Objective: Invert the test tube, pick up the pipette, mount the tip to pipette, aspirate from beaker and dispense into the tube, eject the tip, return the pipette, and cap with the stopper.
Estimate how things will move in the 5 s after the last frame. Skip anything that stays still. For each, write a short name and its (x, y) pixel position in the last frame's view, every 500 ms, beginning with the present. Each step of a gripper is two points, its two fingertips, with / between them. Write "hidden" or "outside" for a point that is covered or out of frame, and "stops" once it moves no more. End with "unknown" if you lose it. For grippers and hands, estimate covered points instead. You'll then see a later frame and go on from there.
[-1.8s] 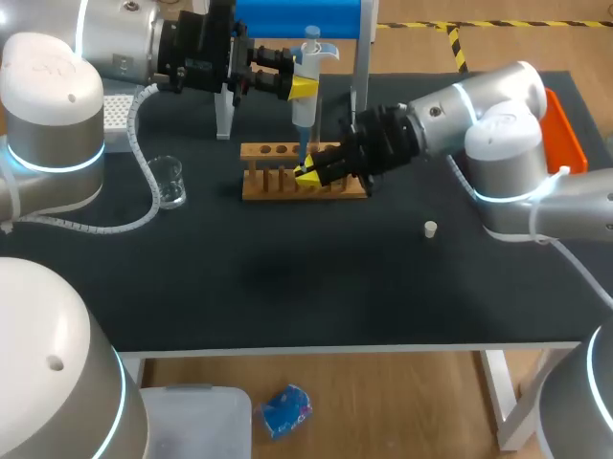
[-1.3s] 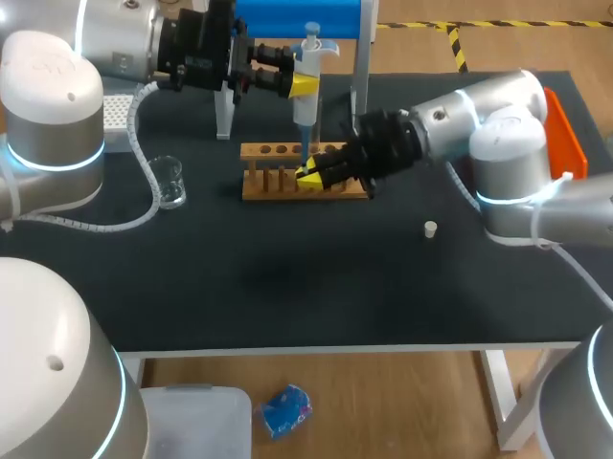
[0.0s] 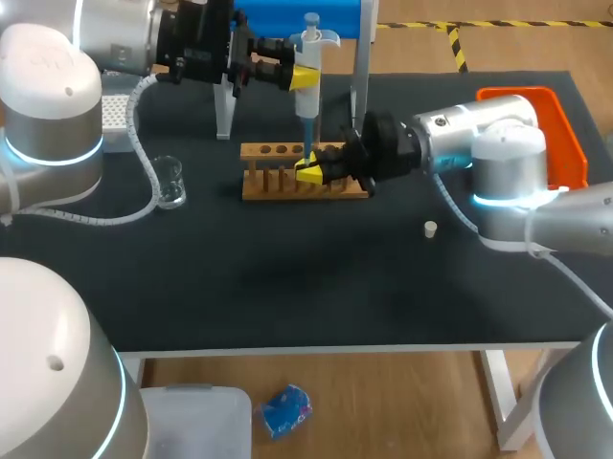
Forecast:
white and blue pipette: (308, 77) (307, 81) (306, 84) (304, 86) (297, 82) (228, 72) (165, 66) (151, 69) stops
translucent blue pipette tip: (306, 169) (305, 171) (303, 173) (300, 174) (293, 170) (235, 158) (180, 150) (169, 153) stops
robot's left gripper: (319, 64)/(319, 75) (318, 72)/(318, 83) (318, 72)/(318, 83) (318, 72)/(318, 83) (315, 70)/(315, 81) (233, 54)/(236, 64) (164, 47)/(167, 57) (156, 54)/(158, 64) stops
robot's right gripper: (293, 174)/(292, 171) (299, 177)/(290, 153) (314, 200)/(300, 161) (330, 215)/(318, 177) (330, 216)/(318, 177) (330, 215)/(318, 177) (330, 215)/(318, 177) (330, 215)/(318, 177) (328, 213)/(316, 175) (268, 194)/(265, 156) (223, 192)/(225, 158)

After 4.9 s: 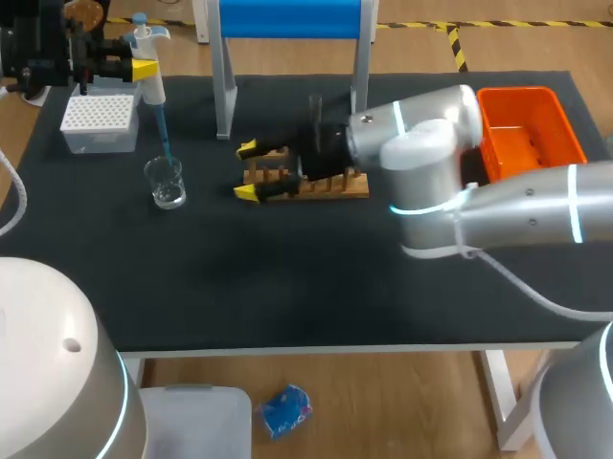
white and blue pipette: (150, 70) (150, 70) (150, 70) (150, 70) (148, 74) (147, 82) (147, 90) (147, 96) (147, 98) stops
translucent blue pipette tip: (169, 154) (169, 154) (169, 154) (169, 154) (168, 158) (168, 164) (169, 171) (169, 176) (167, 177) stops
robot's left gripper: (155, 53)/(157, 63) (155, 53)/(157, 63) (155, 53)/(157, 63) (155, 53)/(157, 63) (150, 57)/(152, 67) (150, 67)/(152, 76) (152, 74)/(153, 83) (151, 81)/(153, 89) (147, 83)/(150, 90) stops
robot's right gripper: (232, 192)/(234, 158) (199, 197)/(204, 163) stops

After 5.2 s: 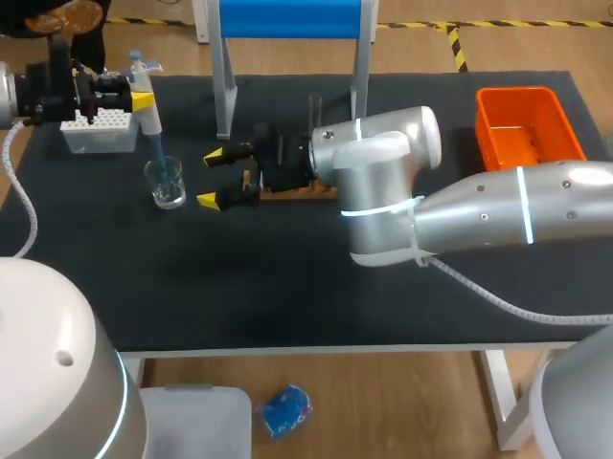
robot's right gripper: (195, 199)/(201, 165) (195, 199)/(201, 165) (193, 195)/(199, 160) (173, 123)/(182, 84) (150, 63)/(154, 19) (133, 31)/(134, 19) (121, 37)/(121, 37) (116, 42)/(116, 42) (121, 46)/(121, 46) (122, 48)/(122, 48) (123, 59)/(123, 59)

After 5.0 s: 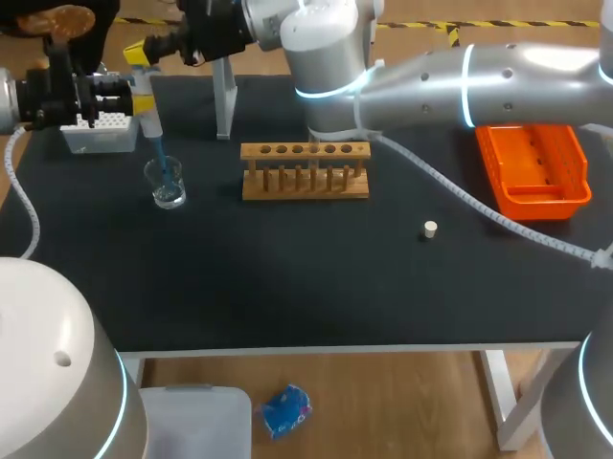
robot's right gripper: (123, 59)/(123, 59) (126, 67)/(126, 67) (120, 51)/(121, 47) (158, 49)/(162, 19) (250, 67)/(257, 28) (355, 114)/(362, 76) (390, 134)/(392, 97) (361, 121)/(365, 86) (347, 115)/(353, 81) stops

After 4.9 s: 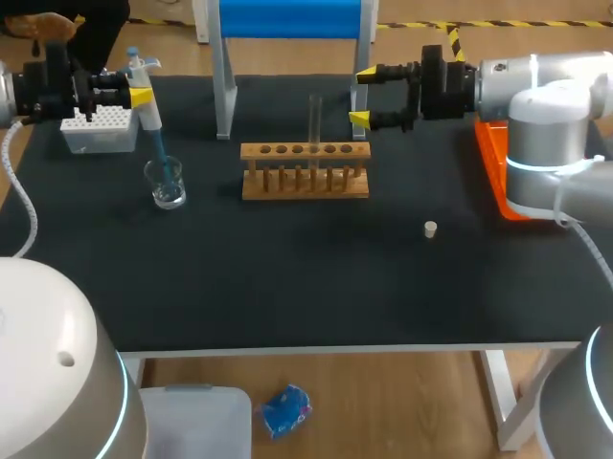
white and blue pipette: (146, 98) (143, 80) (142, 68) (140, 59) (159, 44) (191, 27) (223, 11) (253, 7) (284, 7) (305, 7) (310, 8)
translucent blue pipette tip: (168, 176) (164, 162) (161, 153) (162, 146) (179, 131) (206, 112) (234, 93) (261, 84) (289, 77) (309, 74) (314, 76)
robot's left gripper: (149, 83)/(151, 90) (147, 65)/(149, 74) (144, 50)/(147, 59) (144, 50)/(147, 59) (160, 8)/(162, 17) outside outside outside outside outside outside

